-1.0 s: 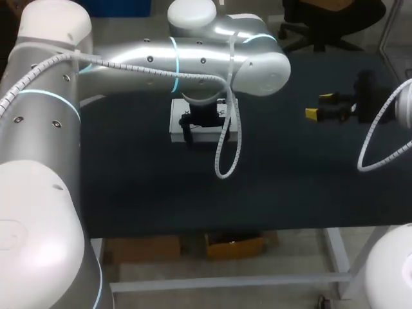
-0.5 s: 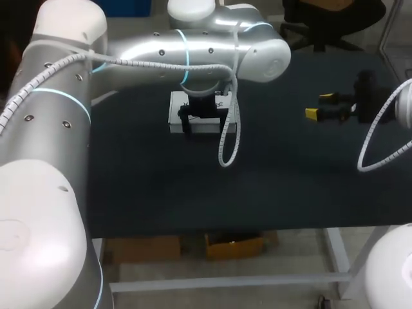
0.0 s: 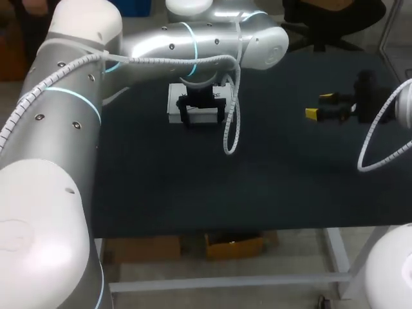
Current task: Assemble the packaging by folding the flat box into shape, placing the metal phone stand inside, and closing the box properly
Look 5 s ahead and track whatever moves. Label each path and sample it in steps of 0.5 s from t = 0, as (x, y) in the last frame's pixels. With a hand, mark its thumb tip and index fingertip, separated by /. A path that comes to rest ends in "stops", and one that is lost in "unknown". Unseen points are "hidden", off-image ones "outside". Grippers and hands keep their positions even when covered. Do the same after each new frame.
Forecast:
white cardboard box: (200, 103) (199, 96) (200, 90) stops
hand on the left: (46, 11)/(40, 15) outside outside outside outside outside outside (127, 6)/(121, 12) (143, 19)/(138, 24) outside outside
hand on the right: outside outside outside outside outside outside outside outside (247, 17)/(251, 23) (256, 27)/(261, 33) (242, 26)/(248, 29)
robot's left gripper: (203, 119) (201, 111) (202, 103) (202, 114) (193, 116) (184, 119) (180, 116) (178, 117) (175, 112) (174, 106) (173, 99)

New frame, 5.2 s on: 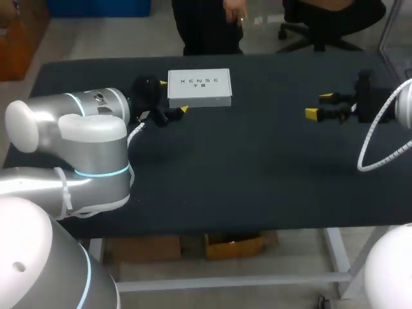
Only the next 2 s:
hand on the right: (229, 21)/(234, 23) (218, 3)/(223, 4) outside outside (211, 6)/(217, 6)
robot's left gripper: (173, 97) (174, 93) (173, 91) (169, 83) (167, 84)

